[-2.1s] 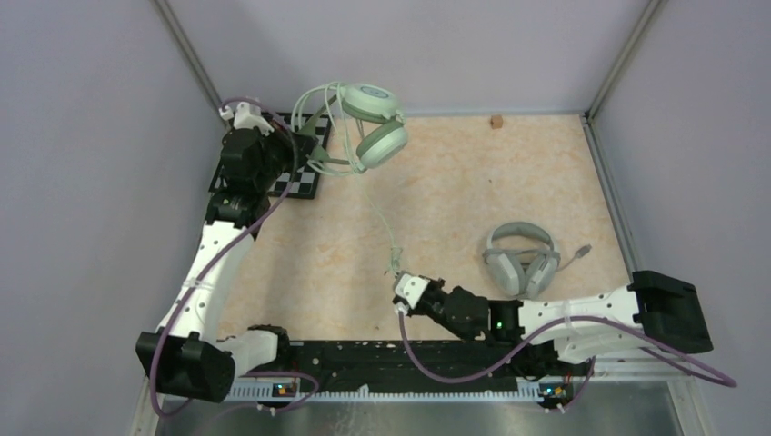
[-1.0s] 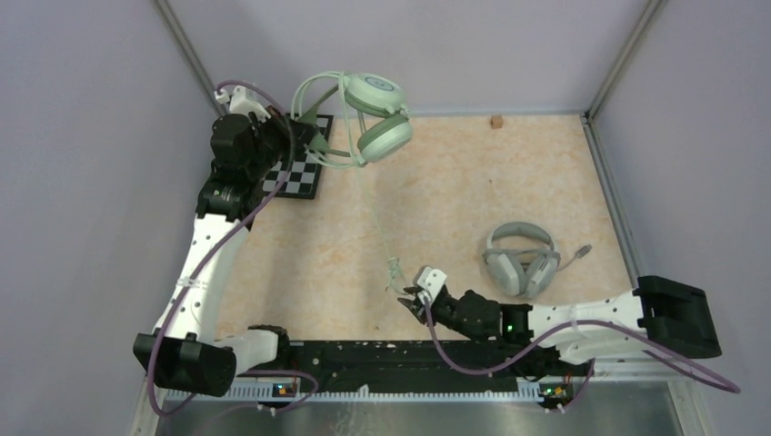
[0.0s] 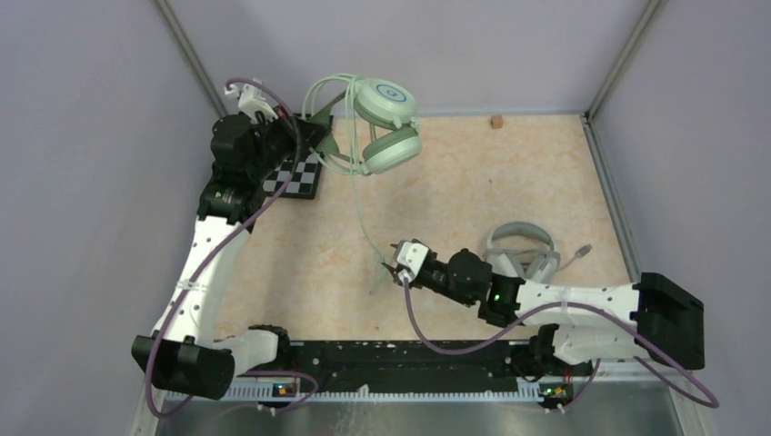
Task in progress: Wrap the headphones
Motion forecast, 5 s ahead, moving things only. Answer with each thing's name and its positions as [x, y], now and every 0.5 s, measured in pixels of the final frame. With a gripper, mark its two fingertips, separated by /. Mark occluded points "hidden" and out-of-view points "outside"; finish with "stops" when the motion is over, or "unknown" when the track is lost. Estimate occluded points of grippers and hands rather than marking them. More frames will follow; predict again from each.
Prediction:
mint green headphones with cable: [369, 124] [390, 138] [412, 152] [421, 155] [431, 158] [432, 163] [432, 168] [437, 174] [441, 179] [443, 171] [440, 162]
robot's left gripper: [329, 127]/[329, 127] [355, 126]/[355, 126] [371, 132]/[371, 132] [388, 136]/[388, 136] [390, 135]/[390, 135] [388, 133]/[388, 133] [396, 137]/[396, 137] [404, 140]/[404, 140] [408, 142]/[408, 142] [398, 133]/[398, 133] [390, 130]/[390, 130]
robot's right gripper: [383, 260]/[390, 245] [401, 249]/[407, 234] [399, 255]/[402, 240] [381, 280]/[381, 264] [379, 268]/[380, 254] [410, 256]/[416, 241] [412, 249]/[420, 234] [389, 281]/[390, 263] [381, 274]/[382, 264] [390, 274]/[391, 266] [387, 258]/[388, 254]

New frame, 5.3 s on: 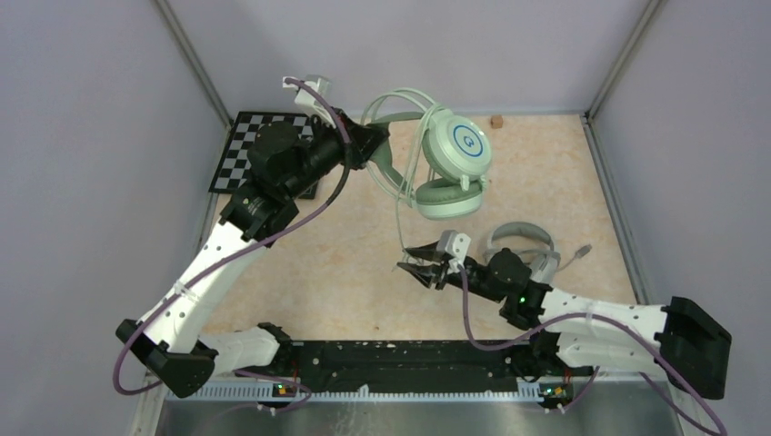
mint green headphones with cable: [438, 157] [436, 164] [430, 194] [426, 201] [418, 204] stops
robot's left gripper: [387, 131]/[387, 131] [385, 143]/[385, 143] [385, 184]/[385, 184] [387, 195]/[387, 195] [376, 188]/[398, 188] [375, 196]/[395, 202] [385, 255]/[399, 262] [397, 256]/[407, 262] [394, 251]/[404, 256] [399, 263]/[403, 266] [406, 258]/[412, 263]
robot's right gripper: [397, 262]/[402, 251] [413, 275]/[419, 264] [432, 277]/[438, 269] [435, 269]/[443, 264] [432, 271]/[440, 268] [431, 271]/[438, 270] [428, 257]/[436, 256] [424, 256]/[432, 252] [426, 258]/[430, 255] [419, 245]/[419, 244] [418, 248]/[419, 248]

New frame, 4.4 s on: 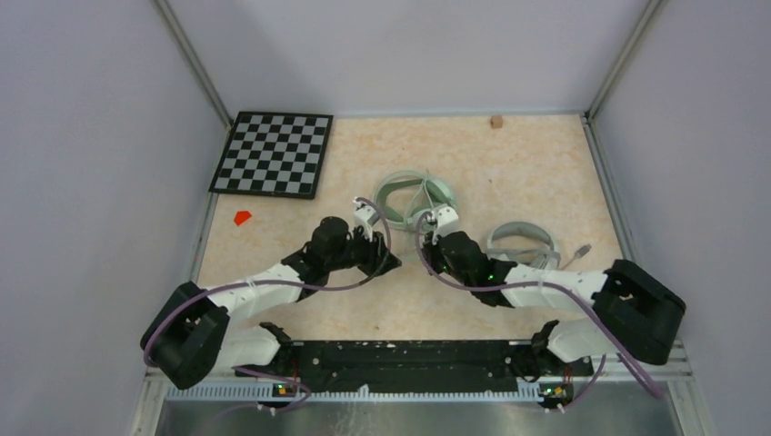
robot's left gripper: [396, 260]/[401, 263] [406, 259]/[412, 264] [407, 259]/[414, 264] [409, 257]/[415, 262] [416, 260]/[416, 260] [411, 261]/[411, 261] [408, 255]/[408, 255] [407, 248]/[407, 248] [397, 255]/[397, 255] stops
robot's right gripper: [421, 250]/[421, 250] [419, 249]/[419, 249] [418, 249]/[418, 249] [420, 247]/[421, 247] [420, 246]/[421, 245] [443, 242]/[444, 242] [451, 243]/[451, 243] [456, 230]/[456, 230] [485, 204]/[486, 204] [425, 221]/[435, 219] [413, 226]/[424, 226]

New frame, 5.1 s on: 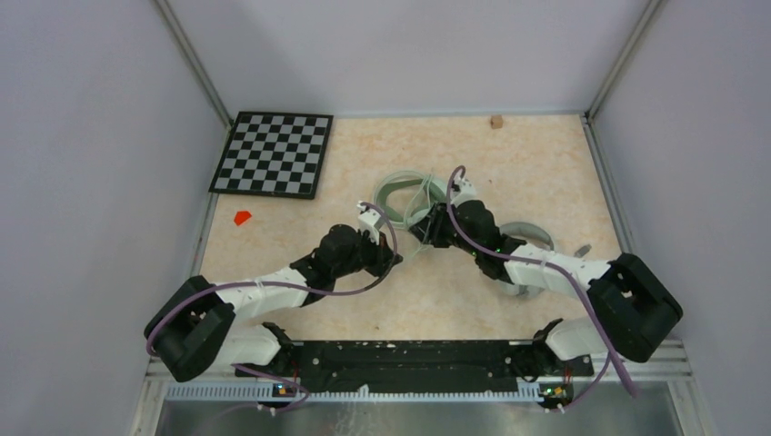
robot's left gripper: [402, 259]/[402, 259] [402, 261]/[402, 261] [401, 263]/[401, 263] [396, 261]/[404, 266] [395, 226]/[410, 237] [399, 229]/[410, 241] [407, 236]/[416, 247] [408, 246]/[414, 254] [415, 246]/[415, 246] stops
robot's right gripper: [410, 229]/[419, 229] [405, 221]/[410, 220] [409, 206]/[412, 204] [414, 209]/[422, 207] [427, 229]/[436, 228] [427, 231]/[436, 230] [426, 233]/[434, 231] [424, 232]/[433, 230] [422, 238]/[431, 237] [416, 234]/[424, 233] [442, 226]/[456, 219]

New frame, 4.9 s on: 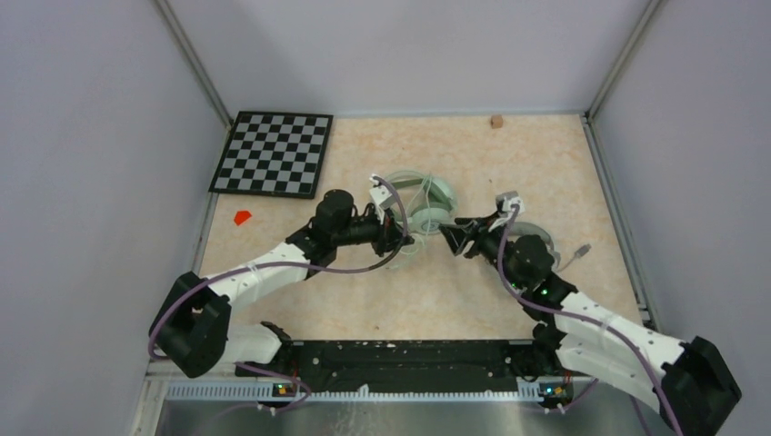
robot's left gripper: [414, 240]/[414, 240] [415, 236]/[415, 236] [416, 236]/[416, 236] [417, 232]/[417, 232] [412, 228]/[412, 228] [412, 230]/[412, 230] [410, 237]/[410, 237] [412, 239]/[412, 239] [415, 236]/[415, 236] [418, 233]/[418, 233] [392, 223]/[392, 223]
robot's right gripper: [440, 225]/[454, 219] [419, 246]/[435, 230] [417, 228]/[432, 216] [433, 203]/[448, 195] [437, 196]/[452, 189] [440, 198]/[461, 189] [441, 209]/[460, 200] [437, 231]/[446, 227] [426, 238]/[433, 236] [422, 239]/[426, 238] [431, 232]/[432, 232]

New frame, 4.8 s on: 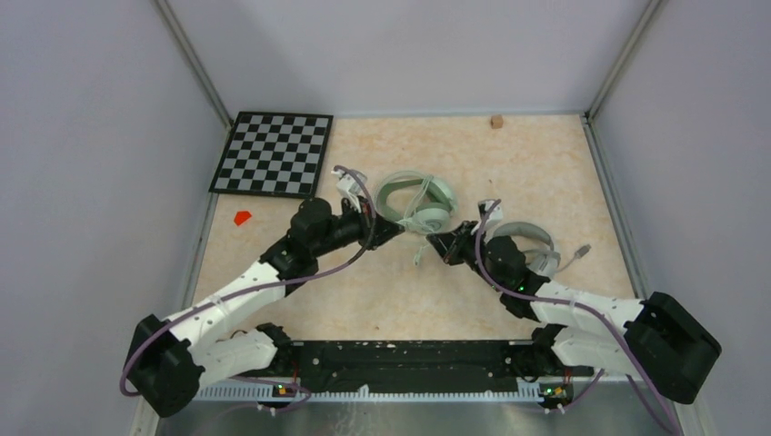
robot's right gripper: [430, 235]/[431, 235] [438, 237]/[438, 237] [448, 237]/[450, 237] [432, 227]/[447, 214] [420, 228]/[430, 214] [436, 201]/[444, 195] [428, 222]/[441, 206] [423, 234]/[435, 213] [422, 202]/[432, 192] [439, 181]/[446, 177] [429, 177]/[430, 177]

